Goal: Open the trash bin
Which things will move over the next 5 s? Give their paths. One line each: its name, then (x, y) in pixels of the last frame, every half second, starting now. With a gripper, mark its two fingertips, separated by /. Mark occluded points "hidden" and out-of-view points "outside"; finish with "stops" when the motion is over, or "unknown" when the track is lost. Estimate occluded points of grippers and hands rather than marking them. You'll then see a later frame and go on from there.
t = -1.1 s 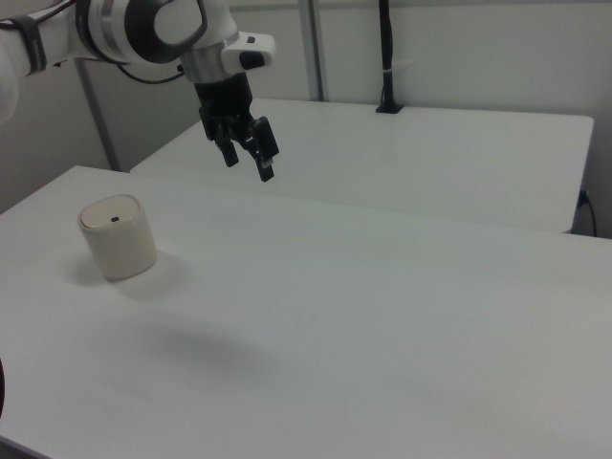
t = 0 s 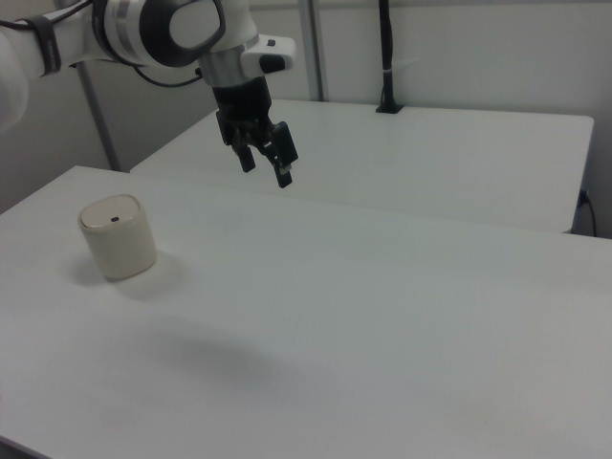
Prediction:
gripper: (286, 184)/(253, 171) (277, 182)/(243, 170) (272, 183)/(235, 173) (264, 181)/(228, 172) (260, 184)/(237, 178) (253, 177)/(244, 176) (226, 162)/(221, 163) (160, 159)/(154, 161) (111, 190)/(105, 192) (103, 205)/(97, 207) (111, 215)/(106, 216)

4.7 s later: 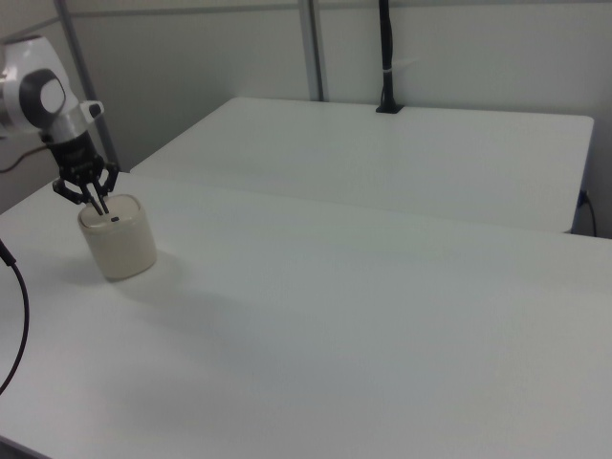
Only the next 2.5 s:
small cream trash bin: (118, 237) (116, 230) (114, 224) stops
gripper: (107, 212)/(102, 214) (110, 214)/(105, 216) (106, 190)/(96, 194) (146, 198)/(107, 202) (200, 202)/(169, 203) (245, 203)/(214, 197)

